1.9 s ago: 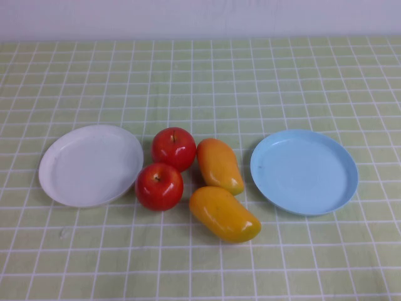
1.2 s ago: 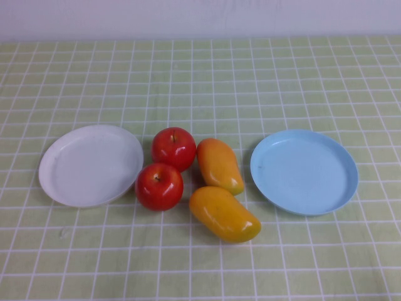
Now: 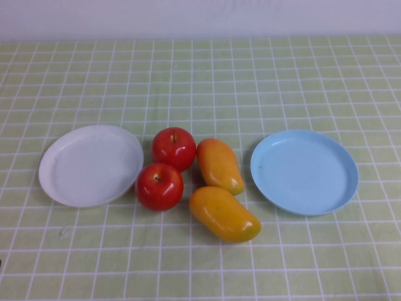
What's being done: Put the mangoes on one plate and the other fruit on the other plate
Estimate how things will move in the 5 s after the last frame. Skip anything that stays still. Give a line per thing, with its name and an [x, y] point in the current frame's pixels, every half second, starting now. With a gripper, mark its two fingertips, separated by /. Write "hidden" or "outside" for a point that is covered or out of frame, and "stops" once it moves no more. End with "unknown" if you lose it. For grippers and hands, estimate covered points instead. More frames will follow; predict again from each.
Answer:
robot's left gripper: outside outside [28, 179]/[28, 179] [117, 157]/[117, 157] [167, 173]/[182, 181] [184, 148]/[220, 157] [196, 157]/[230, 171] [153, 168]/[185, 193] [150, 145]/[187, 163] [149, 163]/[183, 185] [148, 162]/[180, 185]

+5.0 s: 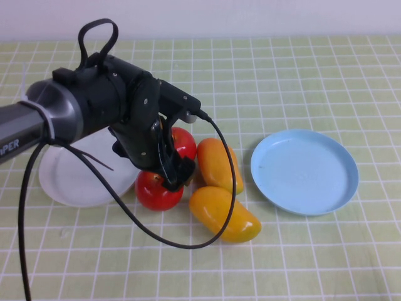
red apple: [159, 186] [159, 184] [159, 184] [148, 168] [71, 154] [69, 165] stops
robot's left gripper: [148, 162]/[180, 185] [151, 163]/[182, 186] [153, 165]/[180, 185] [140, 146]/[169, 166] [60, 136]/[93, 149] [60, 145]/[96, 160] [79, 119]/[118, 131] [153, 129]/[187, 143] [162, 129]/[195, 141] [160, 134]/[192, 148] [161, 136]/[189, 148]

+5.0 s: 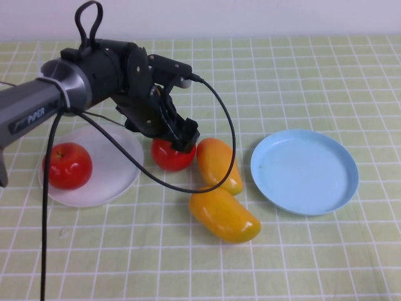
red apple: [173, 149] [146, 122] [131, 139] [116, 156] [117, 157] stops
robot's left gripper: [161, 136]/[189, 148] [132, 104]/[162, 120] [105, 133]/[135, 148] [97, 133]/[132, 150] [82, 132]/[88, 134] [48, 216]/[48, 216] [18, 229]/[18, 229] outside outside stops

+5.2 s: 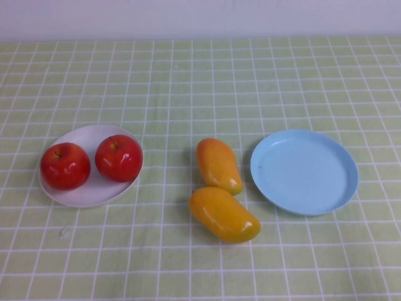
yellow mango: [224, 214] [224, 214] [224, 214] [224, 214] [224, 215] [224, 215] [226, 203] [296, 137] [289, 162] [287, 166] [287, 166]
robot's right gripper: outside outside outside [310, 220]/[310, 219] [207, 212]/[237, 187] [212, 241]/[240, 214] [212, 224]/[238, 205] [277, 152]/[311, 145] [265, 174]/[303, 166] [233, 154]/[271, 141] [198, 177]/[230, 159]

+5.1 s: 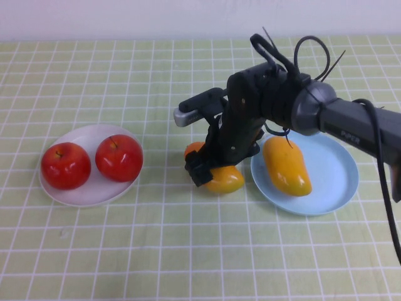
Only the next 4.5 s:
yellow mango: [287, 166] [287, 166] [287, 166] [282, 166] [278, 168] [282, 169] [279, 169] [286, 171] stops
orange-tinged mango: [214, 167] [214, 152] [288, 147] [334, 153] [324, 168] [329, 173] [326, 170] [329, 172] stops
robot's right gripper: [197, 180]/[229, 163] [193, 168]/[220, 154] [258, 118]/[294, 107] [312, 159]/[349, 157] [303, 164]/[344, 161] [366, 141]/[368, 140] outside outside outside outside

